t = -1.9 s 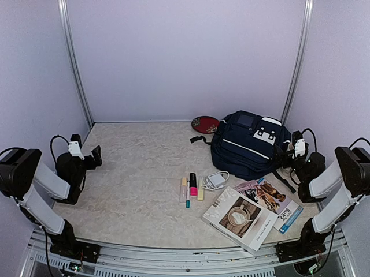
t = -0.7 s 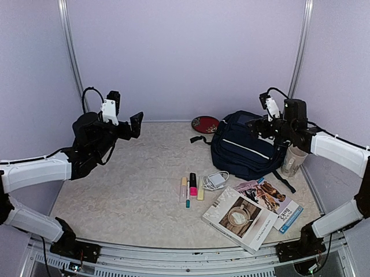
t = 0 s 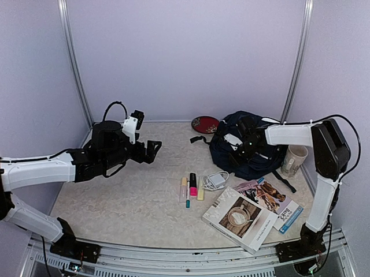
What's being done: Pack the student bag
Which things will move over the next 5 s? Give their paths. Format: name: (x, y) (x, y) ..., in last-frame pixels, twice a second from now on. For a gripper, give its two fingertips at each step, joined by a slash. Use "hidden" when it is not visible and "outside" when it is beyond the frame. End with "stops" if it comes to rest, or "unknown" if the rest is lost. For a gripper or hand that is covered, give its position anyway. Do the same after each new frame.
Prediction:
navy blue backpack: (249, 145) (210, 138) (171, 131) (147, 140) (146, 162) (147, 173) (147, 177) (147, 177) (148, 178) (148, 180) (150, 187)
robot's left gripper: (139, 136)/(161, 144) (138, 142)/(159, 150) (132, 143)/(154, 148) (82, 146)/(97, 135) (78, 143)/(92, 130) (99, 149)/(116, 141) (117, 152)/(137, 147) (123, 167)/(144, 165) (126, 171)/(146, 170) (130, 160)/(151, 163) (137, 162)/(158, 167)
robot's right gripper: (231, 162)/(231, 161) (239, 105)/(240, 105) (217, 64)/(217, 63) (165, 124)/(165, 123) (169, 161)/(169, 160) (162, 198)/(161, 176) (201, 155)/(210, 154) (188, 166)/(196, 167) (183, 165)/(187, 166) (185, 167)/(185, 167) (191, 177)/(191, 177)

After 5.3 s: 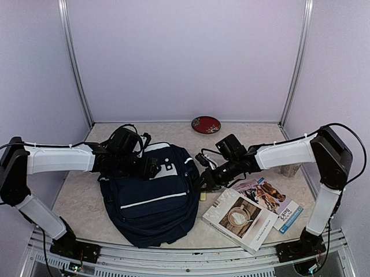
robot's left gripper: (140, 164)/(160, 169) (145, 164)/(165, 171) (145, 162)/(164, 170) (145, 165)/(164, 173) (149, 166)/(166, 174) (169, 173)/(180, 188) (183, 168)/(182, 187) (186, 176)/(184, 184) (179, 171)/(179, 171) (179, 157)/(180, 162) (149, 142)/(163, 153)
robot's right gripper: (195, 189)/(197, 189) (196, 165)/(200, 165) (186, 187)/(190, 187) (183, 188)/(184, 189) (187, 185)/(187, 185) (192, 186)/(192, 186) (193, 180)/(193, 180) (195, 179)/(195, 179) (200, 178)/(200, 178) (203, 182)/(203, 182) (202, 180)/(202, 180)

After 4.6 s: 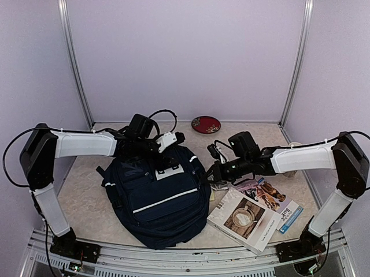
navy blue backpack: (157, 196) (157, 196) (159, 176) (166, 165) (184, 169) (191, 168) (185, 172) (186, 176) (179, 177) (169, 175) (166, 160)
white book with coffee cover: (245, 220) (245, 220) (250, 219) (254, 219) (256, 221) stops
white charger with cable: (219, 181) (219, 181) (220, 180) (221, 179) hidden hidden hidden hidden hidden (225, 168) (225, 168)
yellow highlighter: (209, 189) (209, 189) hidden hidden hidden hidden hidden hidden hidden (219, 181) (219, 181)
robot's left gripper: (171, 149)/(177, 165) (152, 145)/(164, 155) (152, 144)/(152, 144) (131, 109)/(132, 109) (145, 149)/(150, 156) (142, 134)/(155, 152) (157, 121)/(169, 127) (164, 138)/(167, 139) (155, 134)/(156, 135) (143, 134)/(143, 135) (127, 135)/(129, 139)
robot's right gripper: (202, 180)/(202, 180) (201, 179)/(201, 179) (199, 164)/(199, 164) (202, 113)/(202, 113) (207, 119)/(207, 119) (201, 108)/(201, 108) (196, 110)/(196, 110) (196, 111)/(196, 111) (208, 111)/(208, 111) (219, 114)/(219, 114) (185, 72)/(185, 72)

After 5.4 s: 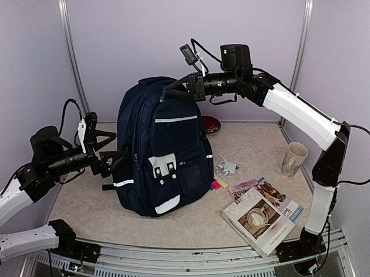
navy blue backpack: (164, 148) (163, 149) (167, 148) (169, 151) (172, 153) stops
robot's left gripper: (116, 136)/(128, 153) (125, 118)/(139, 126) (141, 120)/(141, 121) (133, 131)/(134, 132) (147, 143)/(148, 144) (154, 143)/(155, 145) (157, 146)/(158, 148) (157, 143)/(158, 145) stops
robot's right gripper: (168, 90)/(168, 90) (164, 103)/(164, 103) (166, 100)/(166, 100) (214, 99)/(214, 99) (183, 103)/(184, 102) (197, 128)/(199, 126) (189, 128)/(191, 126) (177, 136)/(179, 134) (181, 141)/(182, 140) (185, 146)/(186, 145) (189, 150)/(190, 149)

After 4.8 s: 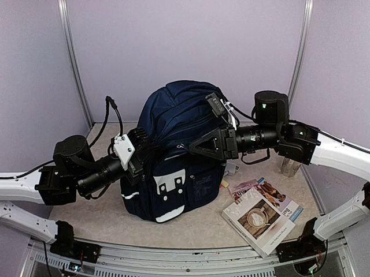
robot's right gripper: (189, 149)/(190, 148) (196, 155)/(198, 153) (194, 155)/(196, 154) (194, 151)/(195, 151) (189, 142)/(191, 144) (199, 138)/(201, 140) (212, 116)/(213, 100) (194, 147)/(190, 132) (189, 142)/(187, 132) (186, 136)/(185, 129) (187, 135)/(185, 129)

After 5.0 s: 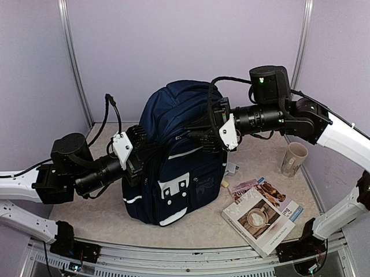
robot's right gripper: (187, 135)/(185, 129) (186, 134)/(184, 130) (189, 136)/(188, 132) (192, 139)/(190, 134) (189, 134)/(188, 130) (191, 131)/(189, 125) (196, 125)/(195, 112) (212, 121)/(214, 116) (198, 119)/(202, 119) (200, 130)/(204, 131) (197, 131)/(202, 133)

